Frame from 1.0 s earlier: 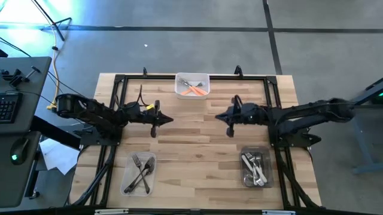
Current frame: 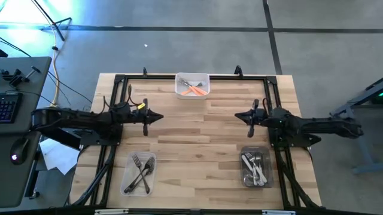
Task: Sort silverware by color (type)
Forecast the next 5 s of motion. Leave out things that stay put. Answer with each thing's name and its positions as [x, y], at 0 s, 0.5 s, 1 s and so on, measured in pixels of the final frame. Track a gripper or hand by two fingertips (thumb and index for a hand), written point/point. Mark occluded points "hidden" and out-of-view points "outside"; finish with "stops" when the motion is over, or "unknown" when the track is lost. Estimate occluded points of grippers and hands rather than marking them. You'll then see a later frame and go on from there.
black-gloved hand: outside outside outside outside outside outside outside [1, 156]/[7, 146] [2, 148]/[11, 140] stops
robot's left gripper: [164, 116]/[164, 116] [159, 114]/[159, 114] [152, 117]/[152, 117] [152, 112]/[152, 112] stops
robot's right gripper: [235, 114]/[235, 114] [240, 113]/[240, 113] [242, 112]/[242, 112] [242, 109]/[242, 109] [243, 106]/[243, 106] stops

